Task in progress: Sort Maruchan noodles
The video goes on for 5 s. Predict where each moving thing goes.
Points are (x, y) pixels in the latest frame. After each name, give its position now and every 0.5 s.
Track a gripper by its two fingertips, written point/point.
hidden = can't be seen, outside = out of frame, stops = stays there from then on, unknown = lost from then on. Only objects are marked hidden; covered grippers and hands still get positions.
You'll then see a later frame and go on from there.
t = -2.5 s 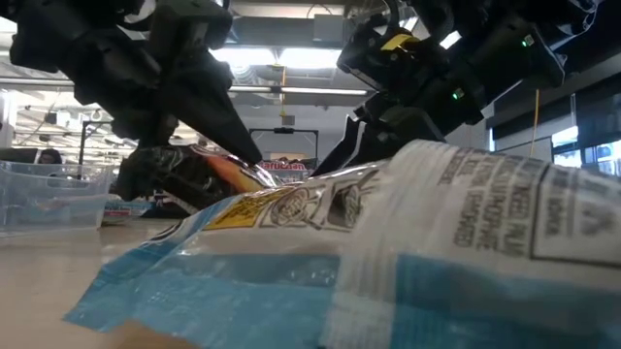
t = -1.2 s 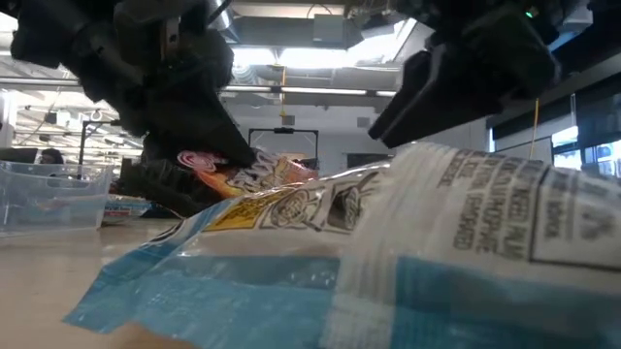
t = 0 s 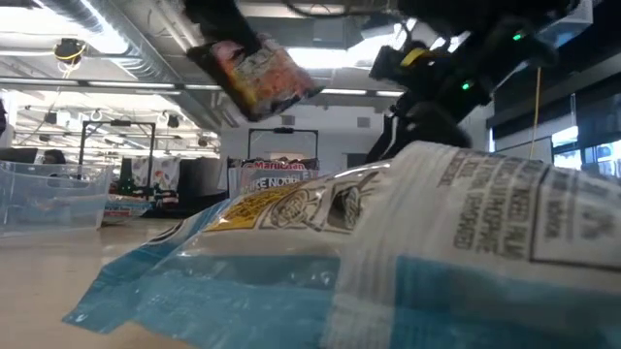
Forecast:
black Fire Noodle packet: (255, 78) (267, 117) (270, 151) (268, 178) (271, 181) (274, 185) stops
yellow and blue beef ramen packet: (388, 262) (388, 262) (388, 262) (388, 262) (388, 262) (388, 262) (388, 262) (388, 262) (396, 259) (435, 247) (452, 237)
robot's left gripper: (261, 54)/(262, 48) (279, 99)/(274, 99) (282, 124)/(275, 123) (281, 160)/(273, 161) (288, 157)/(278, 159) (248, 49)/(240, 43) (199, 57)/(182, 40) (221, 115)/(197, 96) (233, 145)/(212, 130) (246, 146)/(232, 133) (247, 146)/(232, 133)
robot's right gripper: (362, 187)/(361, 172) (359, 191)/(359, 175) (359, 192)/(358, 178) (357, 190)/(357, 177) (355, 189)/(355, 176) (355, 189)/(356, 176) (386, 139)/(372, 159) (525, 104)/(444, 167) (546, 176)/(431, 216) (402, 220)/(381, 203) (460, 134)/(404, 163)

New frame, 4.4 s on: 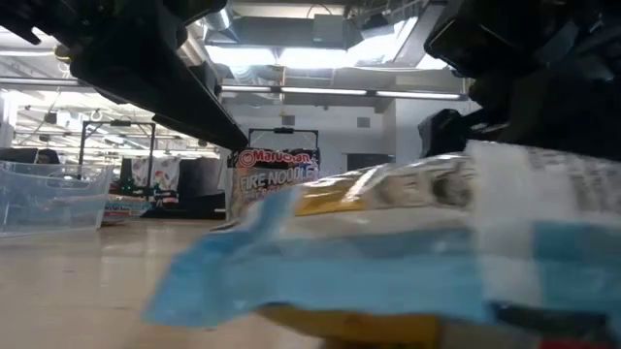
yellow and blue beef ramen packet: (427, 250) (456, 238) (432, 237) (342, 227) (336, 226) (332, 225) (303, 220) (282, 205) (282, 213) (281, 222) (281, 221)
robot's left gripper: (245, 146)/(230, 132) (247, 146)/(232, 133) (259, 128)/(246, 111) (263, 123)/(249, 105) (274, 123)/(272, 111) (259, 172)/(266, 171) (251, 194)/(255, 193) (244, 205)/(245, 202) (239, 209)/(239, 208) (250, 166)/(250, 156) (238, 239)/(244, 241)
robot's right gripper: (435, 226)/(391, 214) (396, 147)/(380, 152) (433, 235)/(402, 222) (347, 171)/(359, 180) (452, 217)/(439, 198) (411, 247)/(397, 211) (375, 213)/(368, 180) (323, 159)/(335, 143) (376, 219)/(365, 188) (350, 244)/(334, 199) (352, 250)/(326, 199)

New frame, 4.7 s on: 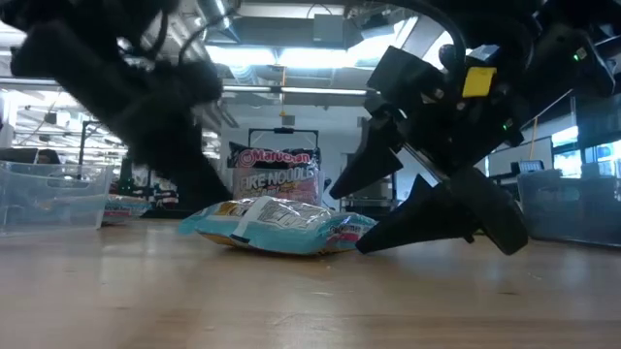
yellow and blue beef ramen packet: (280, 226) (281, 217) (281, 207) (292, 199) (295, 193) (301, 178) (365, 133) (471, 93) (545, 100) (587, 129) (595, 152)
robot's left gripper: (227, 206)/(231, 206) (249, 240)/(255, 241) (254, 238)/(259, 237) (265, 229)/(264, 219) (265, 228)/(265, 220) (262, 219)/(260, 207) (243, 205)/(238, 192) (244, 202)/(238, 189) (246, 201)/(241, 189) (253, 195)/(250, 184) (253, 195)/(251, 184)
robot's right gripper: (356, 249)/(334, 200) (352, 248)/(324, 195) (330, 205)/(317, 151) (330, 209)/(315, 168) (327, 196)/(323, 183) (326, 186)/(326, 185) (388, 118)/(388, 118) (480, 67)/(480, 67) (556, 67)/(556, 67) (607, 116)/(607, 116) (614, 134)/(614, 134)

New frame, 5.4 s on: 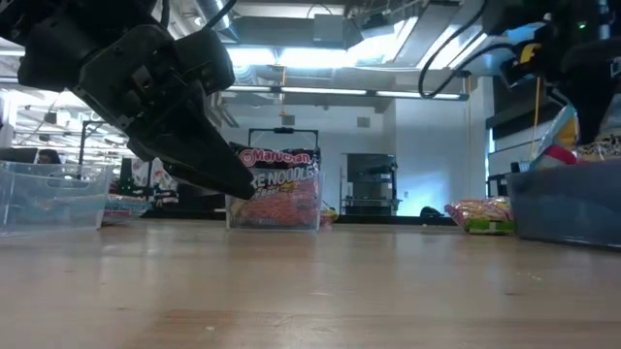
yellow and blue beef ramen packet: (589, 160) (582, 174) (580, 186) (580, 192) (574, 193) (568, 194) (567, 200) (567, 207) stops
robot's left gripper: (252, 195)/(249, 184) (251, 195)/(248, 184) (250, 195)/(247, 184) (253, 193)/(250, 182) (253, 192)/(250, 182) (253, 192)/(250, 182) (258, 190)/(258, 177) stops
robot's right gripper: (586, 143)/(586, 143) (566, 164)/(566, 164) (587, 186)/(587, 186) (571, 189)/(569, 188) (555, 176)/(552, 172) (539, 178)/(537, 170) (507, 157)/(508, 155) (515, 153)/(512, 146) (606, 127)/(592, 130) outside/(619, 171) outside

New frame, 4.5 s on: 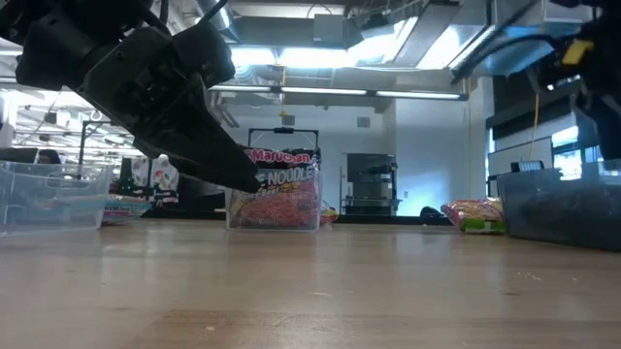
yellow and blue beef ramen packet: (567, 207) (566, 207) (565, 207) (564, 198) (561, 201) (561, 201) (561, 201) (553, 184) (533, 141) (513, 98) (473, 105)
gray translucent plastic bin: (569, 207) (568, 207) (567, 207) (564, 207) (562, 207) (562, 207) (562, 207) (561, 206) (558, 205) stops
robot's right gripper: outside/(619, 171) outside (619, 212)/(619, 211) (598, 172)/(598, 172) (547, 104)/(547, 104) (587, 122)/(585, 123) (599, 177)/(592, 173) (602, 195)/(599, 193) (590, 155)/(589, 155) (537, 84)/(537, 84) (474, 90)/(474, 90)

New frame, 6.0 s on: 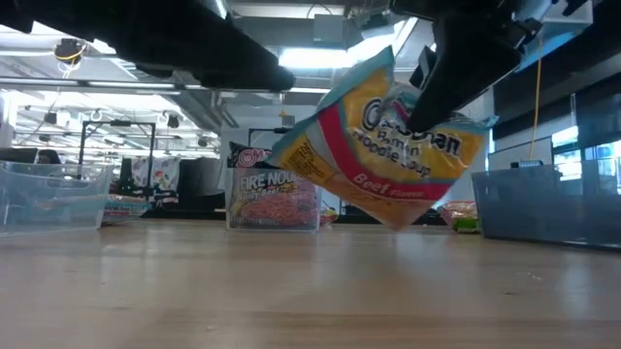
yellow and blue beef ramen packet: (382, 143) (371, 134) (360, 125) (349, 118) (337, 118) (325, 118) (326, 124) (330, 137) (330, 142) stops
robot's left gripper: (294, 82)/(277, 67) (300, 77)/(289, 57) (304, 106)/(297, 86) (295, 122)/(286, 114) (299, 134)/(284, 130) (301, 128)/(291, 119) (299, 128)/(293, 120) (306, 144)/(313, 128) stops
robot's right gripper: (408, 130)/(408, 131) (405, 129)/(404, 129) (398, 124)/(398, 124) (374, 118)/(373, 118) (354, 115)/(353, 115) (346, 104)/(346, 105) (402, 79)/(385, 96) (416, 86)/(398, 101) (350, 98)/(344, 117) (340, 147)/(337, 148) (340, 146)/(337, 147)

